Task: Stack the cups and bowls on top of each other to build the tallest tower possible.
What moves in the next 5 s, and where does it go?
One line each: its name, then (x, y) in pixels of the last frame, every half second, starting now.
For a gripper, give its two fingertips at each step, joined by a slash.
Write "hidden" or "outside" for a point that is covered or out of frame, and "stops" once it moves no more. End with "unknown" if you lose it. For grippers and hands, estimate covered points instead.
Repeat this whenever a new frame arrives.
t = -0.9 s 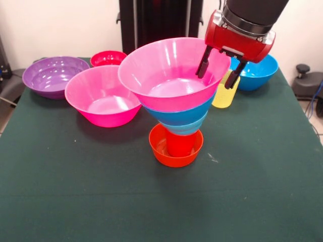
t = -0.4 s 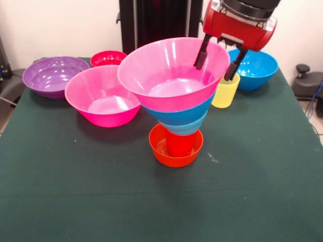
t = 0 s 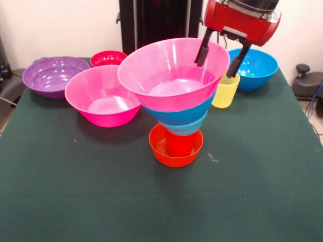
large pink bowl: (174, 74) (174, 74) (174, 74) (174, 74) (174, 74) (174, 74) (174, 74) (174, 74) (174, 74) (173, 74) (159, 74)
medium blue bowl: (178, 100) (178, 100) (178, 100) (178, 100) (178, 100) (178, 100) (178, 100) (178, 100) (178, 100) (177, 100) (168, 99)
small light blue bowl: (182, 118) (182, 118) (182, 118) (182, 118) (182, 118) (182, 118) (182, 118) (182, 118) (182, 118) (181, 118) (174, 116)
gripper: (227, 76)/(204, 67) (235, 67)/(211, 58) (258, 48)/(232, 37) (303, 49)/(275, 38) outside/(300, 47) (320, 65)/(292, 55) (307, 75)/(281, 64) (288, 82)/(266, 72) (269, 90)/(248, 80) (244, 94)/(226, 83) (215, 86)/(200, 75)

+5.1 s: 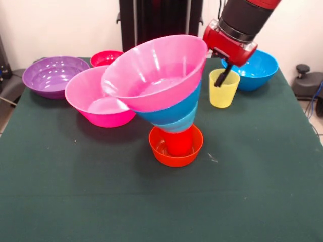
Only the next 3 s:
large pink bowl: (156, 74) (79, 155) (100, 196) (145, 195) (173, 180) (177, 181) (177, 179)
medium blue bowl: (166, 98) (107, 152) (118, 151) (119, 154) (117, 157) stops
small light blue bowl: (173, 115) (157, 120) (157, 114) stops
gripper: (214, 84)/(199, 73) (226, 83)/(211, 73) (238, 81)/(222, 71) (238, 77)/(222, 67) (225, 89)/(209, 80) (223, 97)/(206, 89) (228, 98)/(211, 90)

